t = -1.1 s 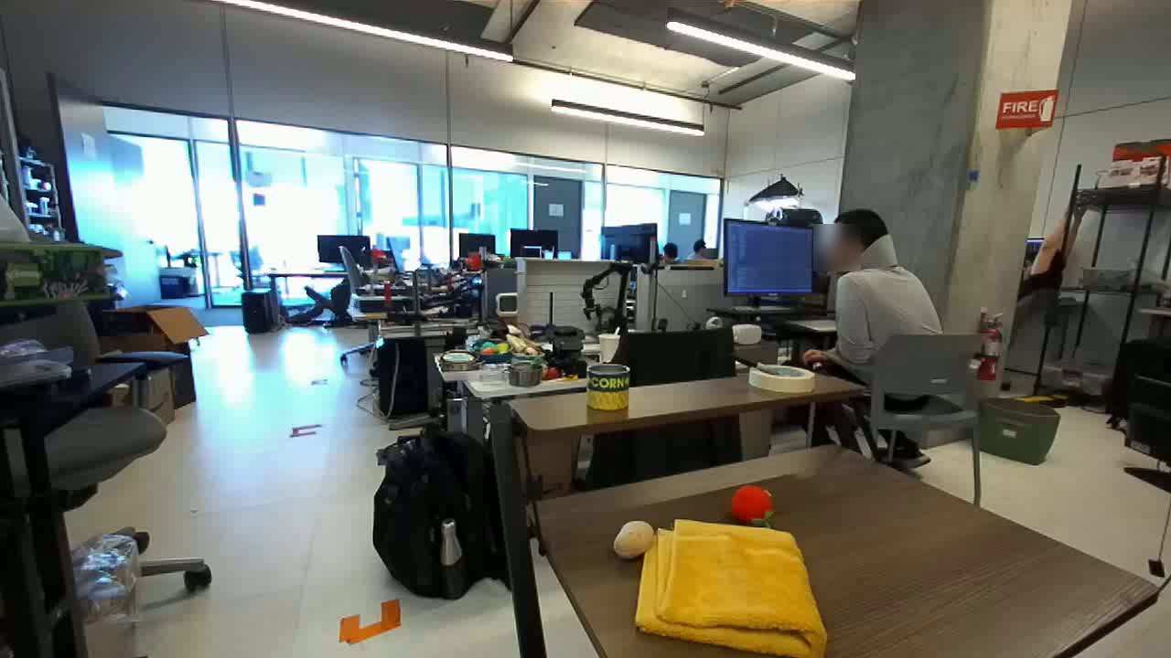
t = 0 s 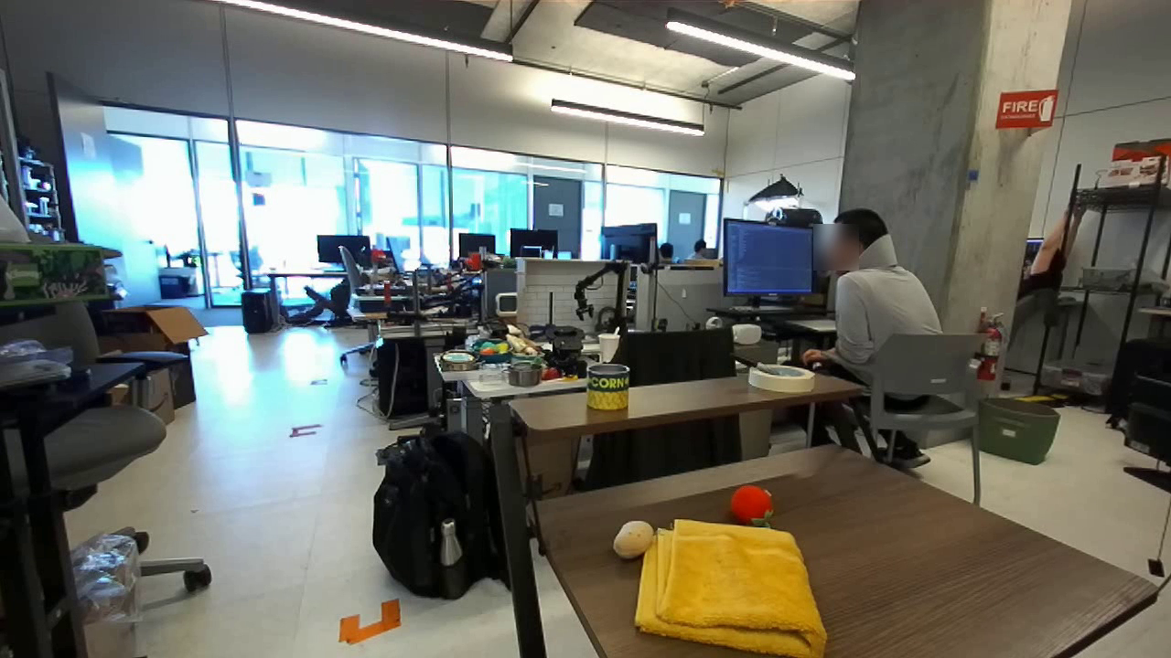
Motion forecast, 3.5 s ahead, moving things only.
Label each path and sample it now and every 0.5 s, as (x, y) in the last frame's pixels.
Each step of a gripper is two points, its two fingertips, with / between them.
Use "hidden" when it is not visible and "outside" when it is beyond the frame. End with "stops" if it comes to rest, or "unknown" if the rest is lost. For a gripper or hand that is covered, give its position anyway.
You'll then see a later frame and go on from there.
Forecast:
gripper: outside outside outside outside (1153, 345)/(1103, 347) (931, 350)/(878, 354) (822, 409)/(768, 419) (826, 417)/(770, 427)

